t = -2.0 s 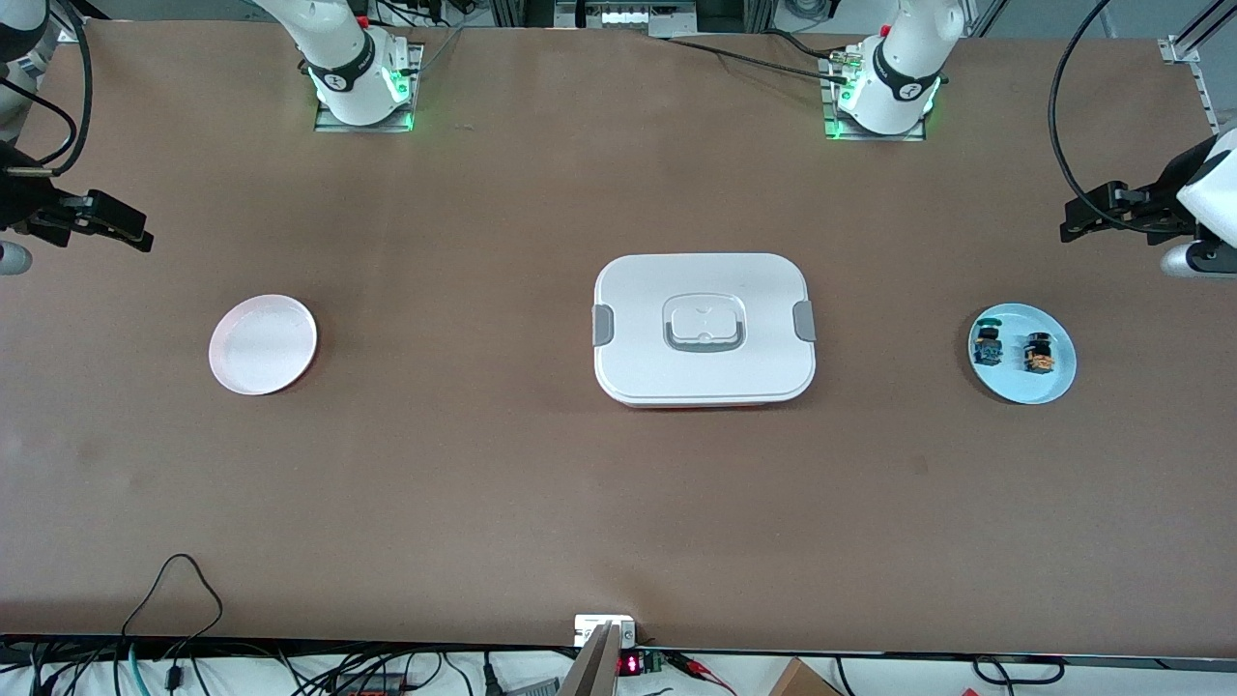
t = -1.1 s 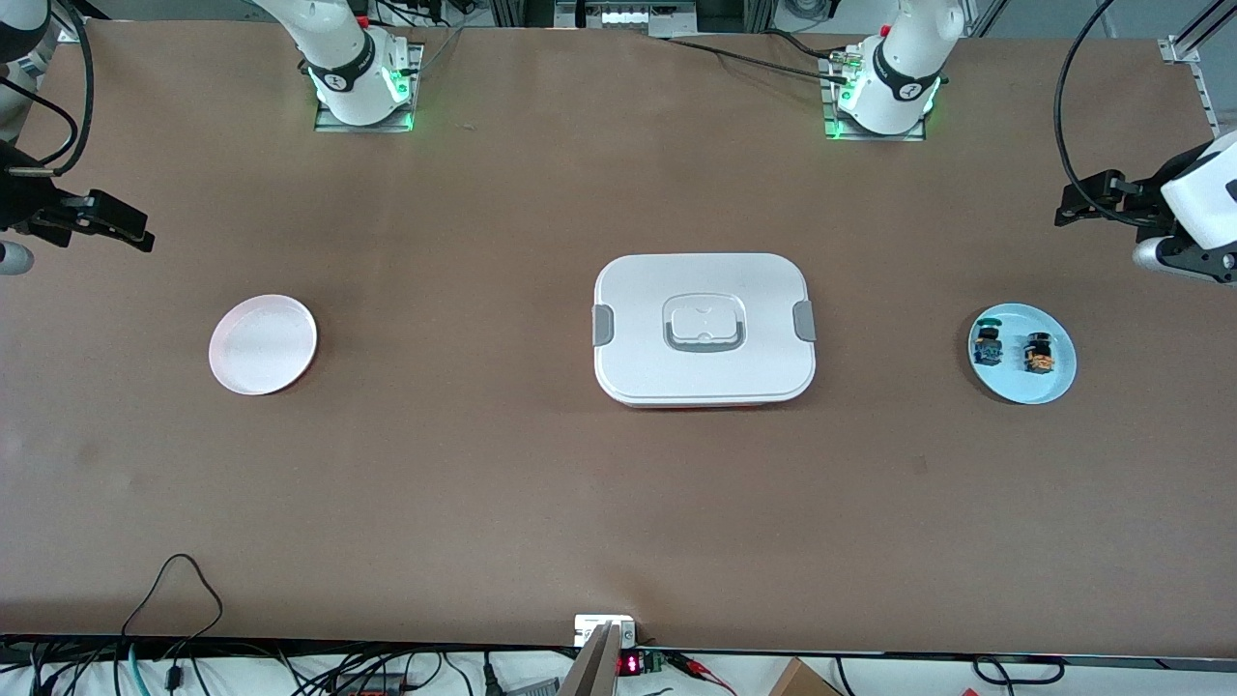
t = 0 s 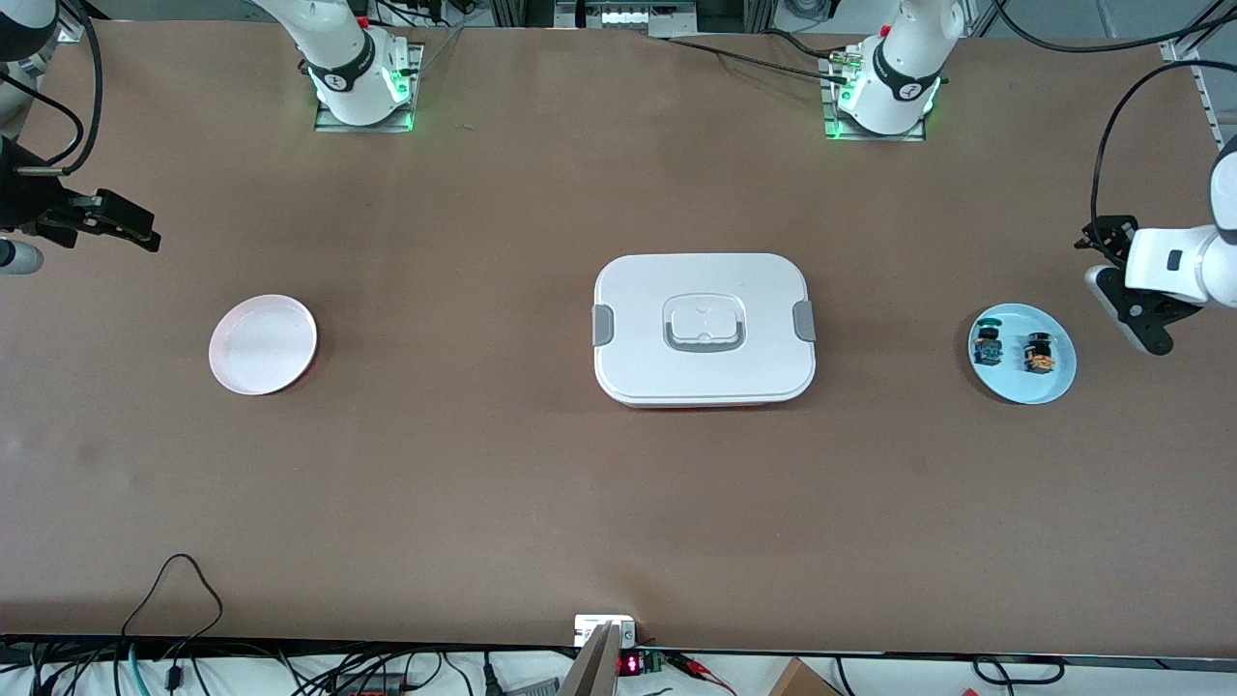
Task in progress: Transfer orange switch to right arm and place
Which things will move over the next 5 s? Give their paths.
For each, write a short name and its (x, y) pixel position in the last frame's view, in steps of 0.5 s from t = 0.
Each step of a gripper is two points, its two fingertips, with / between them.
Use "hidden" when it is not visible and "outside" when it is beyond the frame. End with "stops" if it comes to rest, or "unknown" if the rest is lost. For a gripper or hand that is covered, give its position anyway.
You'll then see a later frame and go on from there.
orange switch: (1038, 352) (1038, 352) (1038, 352) (1038, 352) (1038, 352) (1038, 352) (1038, 352) (1038, 352) (1036, 354) (1033, 352) (1021, 329)
robot's left gripper: (1082, 245)/(1120, 292) (1084, 277)/(1103, 331) (1068, 301)/(1073, 354) (1052, 315)/(1048, 363) (1050, 319)/(1046, 366) (1046, 322)/(1045, 370) (1042, 328)/(1042, 375) (1039, 330)/(1040, 372) (1038, 340)/(1038, 374) (1035, 339)/(1033, 374) (1033, 310)/(1025, 349)

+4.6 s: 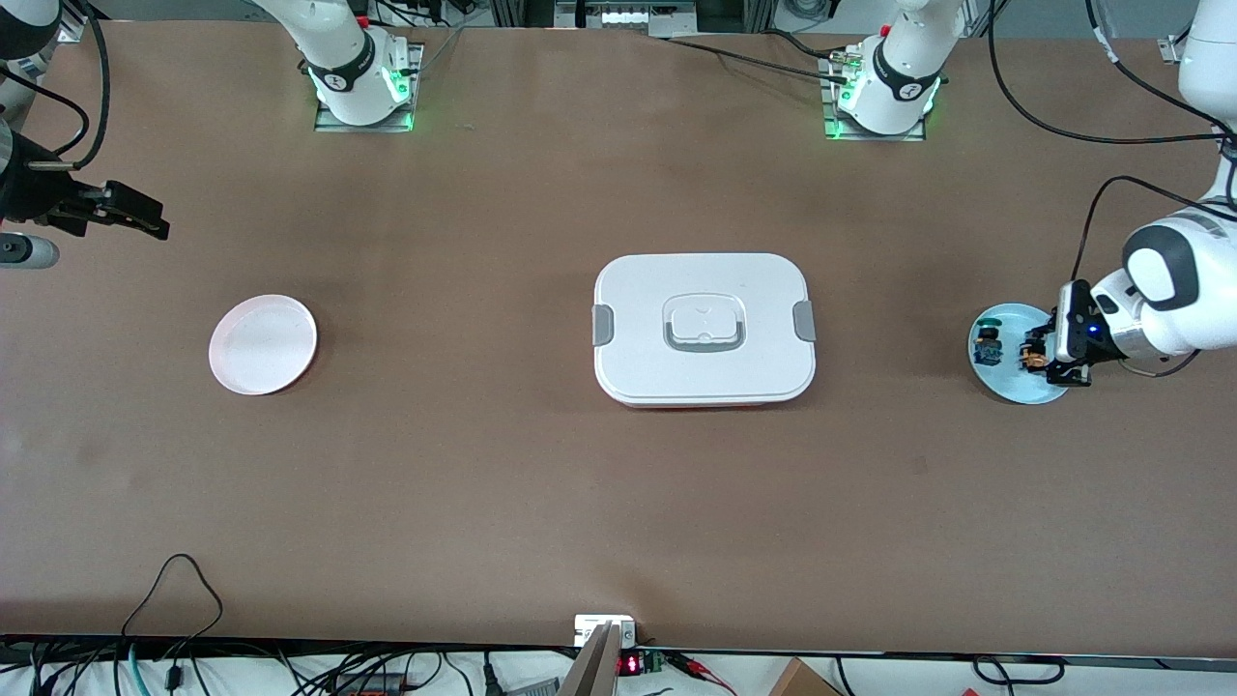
orange switch: (1032, 352) (1019, 324) (898, 304) (688, 271) (508, 237) (410, 201) (381, 190) stops
robot's left gripper: (1036, 336)/(1033, 372) (1025, 304)/(1016, 344) (912, 281)/(896, 325) (701, 239)/(679, 287) (483, 207)/(475, 264) (388, 163)/(392, 222) (373, 155)/(380, 215) (374, 158)/(382, 218) stops
robot's right gripper: (87, 229)/(162, 233) (86, 230)/(163, 232) (85, 231)/(163, 232) (87, 228)/(164, 229) (132, 229)/(200, 223) (222, 239)/(269, 225) (321, 235)/(321, 224) (362, 212)/(348, 217) (375, 201)/(362, 204) (387, 201)/(371, 196) (390, 194)/(373, 188)

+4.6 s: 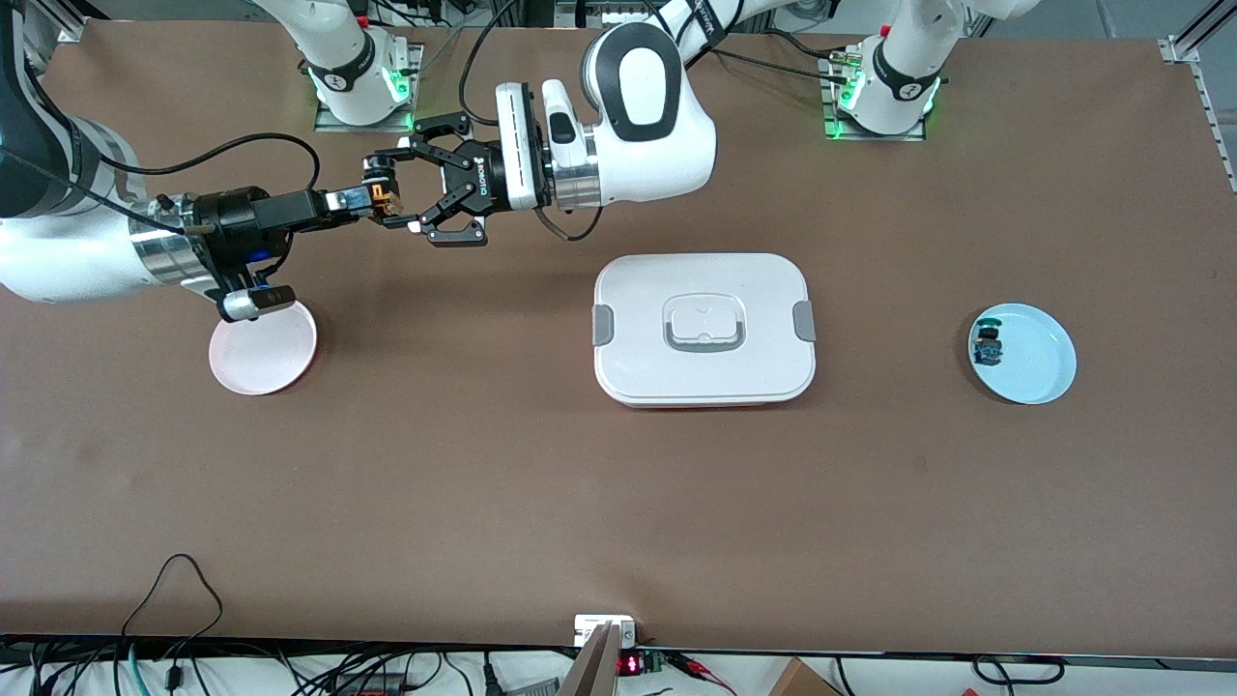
orange switch: (379, 189) (379, 190) (379, 191) (379, 192) (370, 197) (348, 205) (320, 219) (295, 235) (254, 270) (240, 301) (246, 318)
robot's left gripper: (376, 162)/(383, 221) (376, 165)/(384, 224) (374, 163)/(382, 222) (375, 157)/(385, 227) (401, 183)/(413, 266) (609, 294)/(603, 380) (835, 360)/(833, 435) (1029, 393)/(1048, 465) (1198, 384)/outside outside (1224, 175)/outside
robot's right gripper: (388, 201)/(372, 196) (391, 191)/(373, 185) (397, 185)/(389, 183) (396, 184)/(387, 182) (396, 193)/(385, 191) (367, 200)/(356, 199) (346, 203)/(345, 198) (297, 236)/(307, 224) (236, 277)/(250, 259) (230, 314)/(242, 294) (237, 332)/(246, 311)

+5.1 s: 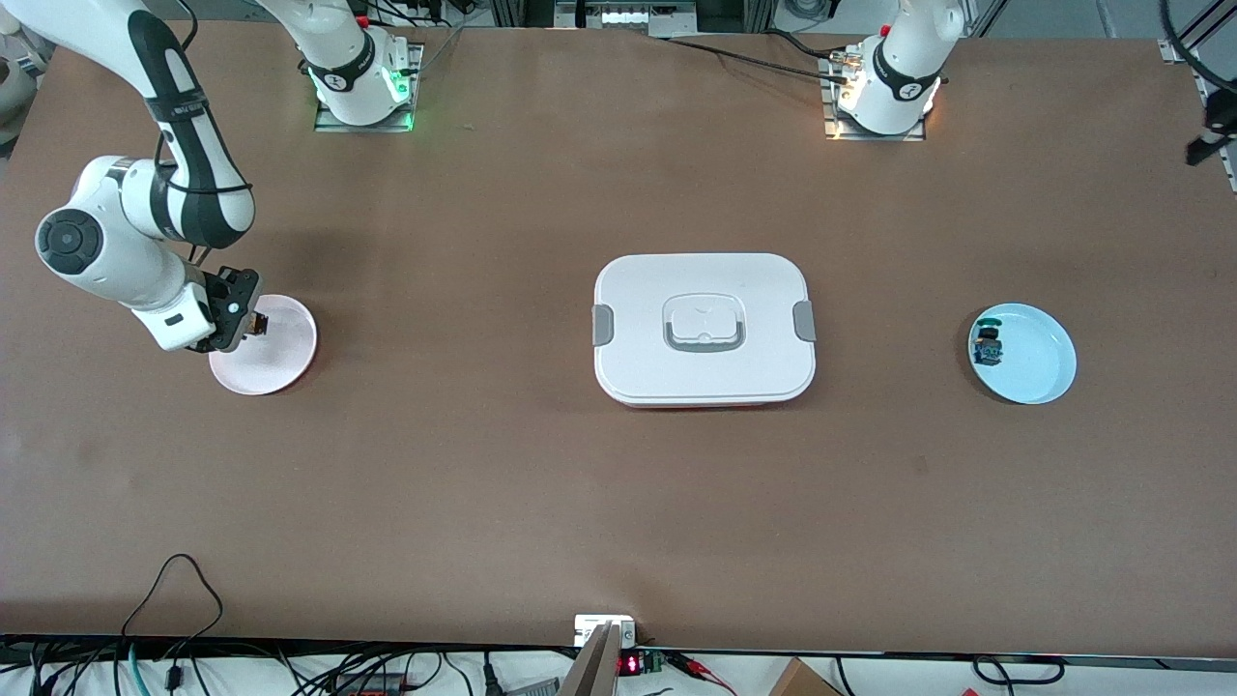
orange switch: (247, 321) (252, 332) (259, 339) stops
robot's left gripper: (1189, 158)/outside (1107, 196)/(1197, 193) (1046, 240)/(1123, 236) (1049, 242)/(1126, 238) (1047, 242)/(1124, 239) (1045, 246)/(1122, 242) (1045, 247)/(1121, 243) (1046, 247)/(1122, 243) (1047, 247)/(1124, 243) (1047, 247)/(1123, 243) (1044, 260)/(1119, 256)
robot's right gripper: (239, 337)/(248, 316) (243, 350)/(251, 330) (253, 352)/(260, 332) (256, 355)/(265, 329) (230, 360)/(250, 313) (179, 365)/(215, 315) (146, 317)/(203, 294) (143, 281)/(209, 269) (119, 285)/(187, 286) (115, 276)/(183, 279) (107, 271)/(177, 274)

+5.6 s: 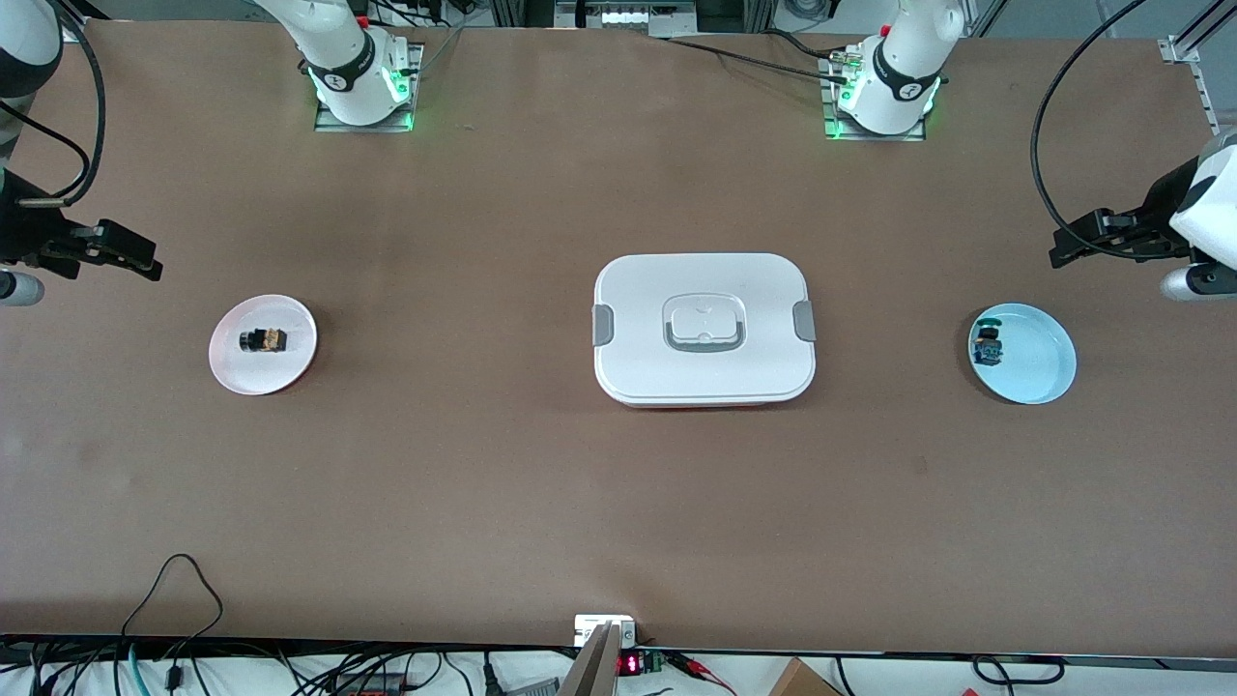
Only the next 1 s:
robot's right gripper: (79, 271)/(154, 273) (81, 248)/(156, 250) (79, 244)/(154, 246)

